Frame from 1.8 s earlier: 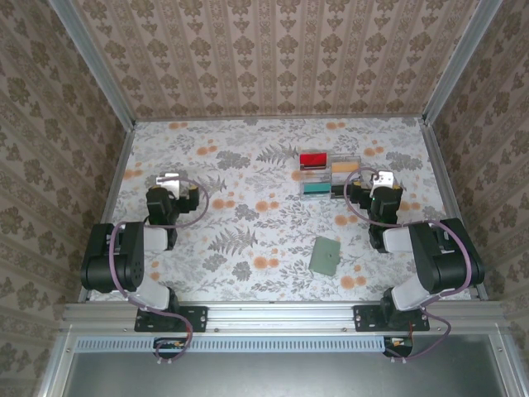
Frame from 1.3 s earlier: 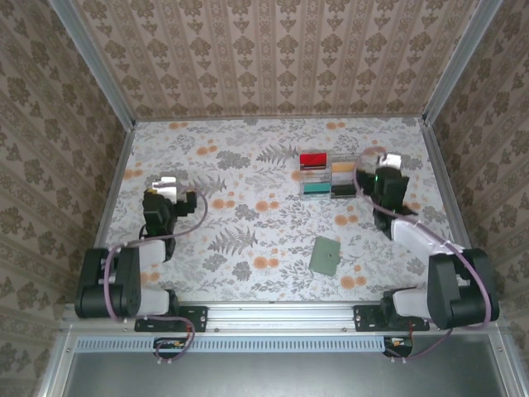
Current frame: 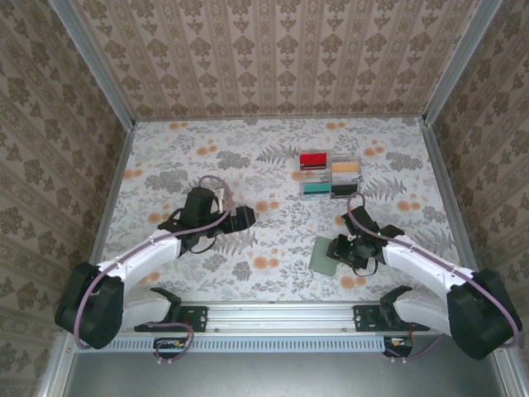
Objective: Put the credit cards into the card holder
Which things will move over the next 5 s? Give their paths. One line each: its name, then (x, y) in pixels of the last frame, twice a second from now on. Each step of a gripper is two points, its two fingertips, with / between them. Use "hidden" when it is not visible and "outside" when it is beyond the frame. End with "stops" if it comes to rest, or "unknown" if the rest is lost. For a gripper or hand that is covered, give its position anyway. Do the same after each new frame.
green card holder: (325, 256) (308, 255) (292, 255) (292, 255) (293, 254) (294, 251) (293, 252) (285, 252) stops
robot's left gripper: (232, 221)/(253, 216) (261, 231)/(276, 229) (272, 244)/(285, 240) (276, 245)/(285, 242) (283, 244)/(285, 243) (285, 241)/(286, 240) (284, 242)/(285, 241) (275, 242)/(275, 242) stops
robot's right gripper: (330, 255)/(341, 260) (302, 253)/(310, 255) (300, 251)/(306, 252) (300, 254)/(305, 255) (300, 253)/(306, 255) (295, 249)/(306, 252) (296, 251)/(302, 251) (313, 252)/(317, 252) (305, 251)/(316, 252) (283, 250)/(296, 250) (292, 248)/(294, 248)

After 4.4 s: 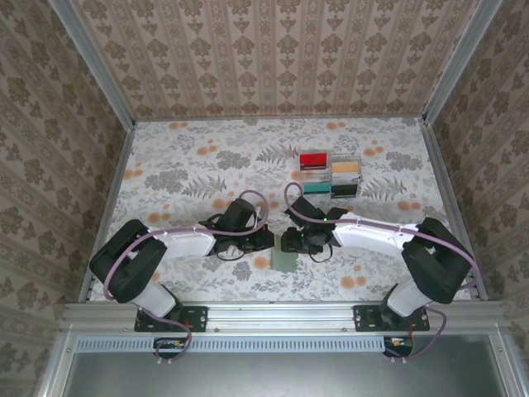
robot's left gripper: (274, 243)/(274, 243) (274, 243)/(274, 243) (274, 242)/(274, 241) (274, 242)/(274, 242) (268, 241)/(276, 239) (258, 237)/(276, 235) (264, 236)/(281, 234) (261, 240)/(271, 239) (256, 240)/(264, 239) (243, 231)/(264, 229) (239, 215)/(260, 210)
robot's right gripper: (286, 247)/(298, 248) (289, 250)/(293, 250) (306, 248)/(308, 248) (305, 251)/(312, 252) (305, 245)/(306, 245) (300, 239)/(300, 239) (290, 236)/(290, 236) (302, 238)/(303, 238) (310, 242)/(321, 244) (350, 181)/(368, 190) (350, 159)/(368, 173)

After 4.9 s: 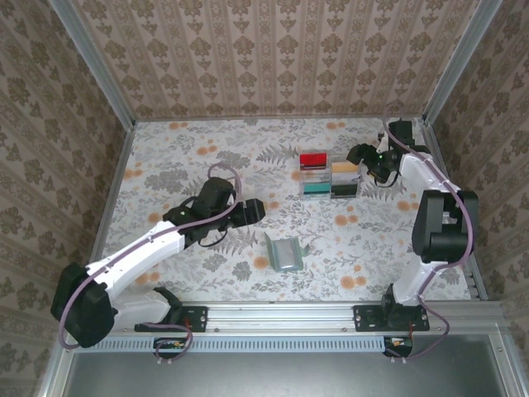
clear tray with colored cards: (330, 175) (329, 175) (311, 179) (293, 184) (289, 184) (289, 184) (289, 184) (290, 185) stops
orange card with black stripe: (345, 168) (344, 168) (325, 174) (307, 181) (303, 182) (303, 182) (303, 182) (304, 183) (306, 185) stops
robot's right gripper: (350, 160)/(368, 172) (344, 159)/(358, 173) (319, 179)/(333, 191) (308, 178)/(328, 185) (314, 173)/(326, 173) (315, 173)/(323, 172) (314, 173)/(322, 173) (313, 175)/(321, 174) (316, 177)/(322, 176) (322, 188)/(327, 187) (316, 181)/(325, 179)

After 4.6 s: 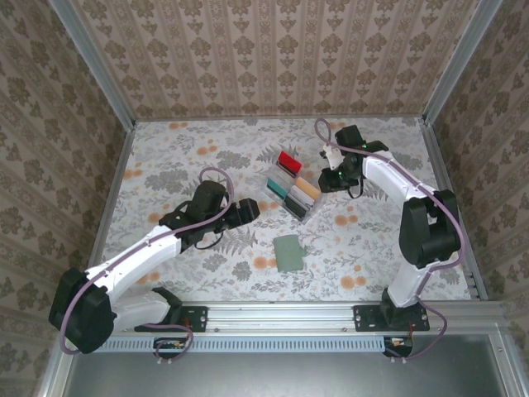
clear tray with colored cards: (293, 187) (293, 187) (293, 187) (293, 187) (295, 186) (297, 184) (299, 182) (301, 181) stops
orange card with black stripe: (308, 188) (308, 188) (308, 188) (308, 188) (309, 187) (311, 186) (311, 181) (310, 174) (301, 175) (285, 183) (281, 182)
robot's left gripper: (235, 217)/(256, 210) (235, 219)/(255, 212) (235, 220)/(255, 213) (234, 220)/(255, 213) (235, 222)/(255, 214) (235, 222)/(255, 214) (236, 222)/(256, 215) (237, 222)/(257, 215) (251, 202)/(265, 191) (268, 186)/(274, 179) (272, 175)/(272, 175)
robot's right gripper: (322, 189)/(327, 188) (310, 182)/(320, 178) (304, 189)/(314, 182) (307, 189)/(316, 181) (309, 185)/(315, 180) (311, 183)/(315, 179) (312, 179)/(314, 177) (311, 179)/(312, 178) (305, 179)/(306, 179) (288, 180)/(289, 181) (286, 181)/(288, 184)

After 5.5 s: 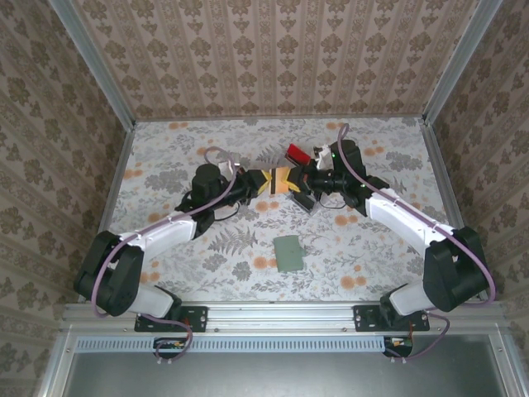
green card holder: (288, 253) (288, 253) (288, 253) (288, 253) (286, 252) (284, 253) (283, 254) (281, 252) (281, 245) stops
orange card with black stripe: (280, 180) (298, 210) (304, 241) (316, 247) (318, 249) (316, 248) (316, 248) (316, 245) (316, 235) (308, 241) (308, 240)
robot's left gripper: (270, 179)/(270, 177) (253, 214)/(270, 202) (252, 240)/(274, 233) (265, 242)/(291, 238) (268, 239)/(298, 238) (266, 244)/(293, 245) (263, 241)/(284, 242) (262, 248)/(262, 248) (267, 236)/(267, 236) stops
robot's right gripper: (283, 180)/(283, 180) (298, 209)/(298, 209) (304, 239)/(304, 239) (320, 248)/(320, 248) (319, 248)/(319, 248) (317, 248)/(317, 248) (318, 247)/(318, 248) (318, 247)/(318, 247) (313, 232)/(313, 232) (307, 240)/(307, 240) (307, 238)/(307, 238)

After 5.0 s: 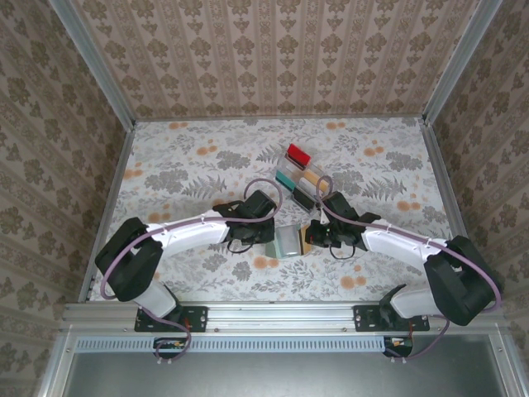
orange card with black stripe: (308, 240) (308, 238) (297, 238) (288, 238) (288, 237) (291, 236) (302, 237) (309, 237) (296, 236) (286, 236) (289, 236)
robot's left gripper: (268, 235)/(268, 235) (267, 239)/(267, 239) (268, 240)/(268, 240) (268, 239)/(272, 239) (246, 237)/(266, 233) (258, 239)/(265, 238) stops
robot's right gripper: (307, 238)/(307, 238) (307, 237)/(307, 237) (296, 237)/(296, 237) (287, 238)/(287, 238) (288, 239)/(288, 239) (291, 233)/(291, 233) (310, 231)/(311, 231) (307, 234)/(307, 235) (298, 234)/(298, 234) (283, 236)/(283, 236) (287, 220)/(287, 220)

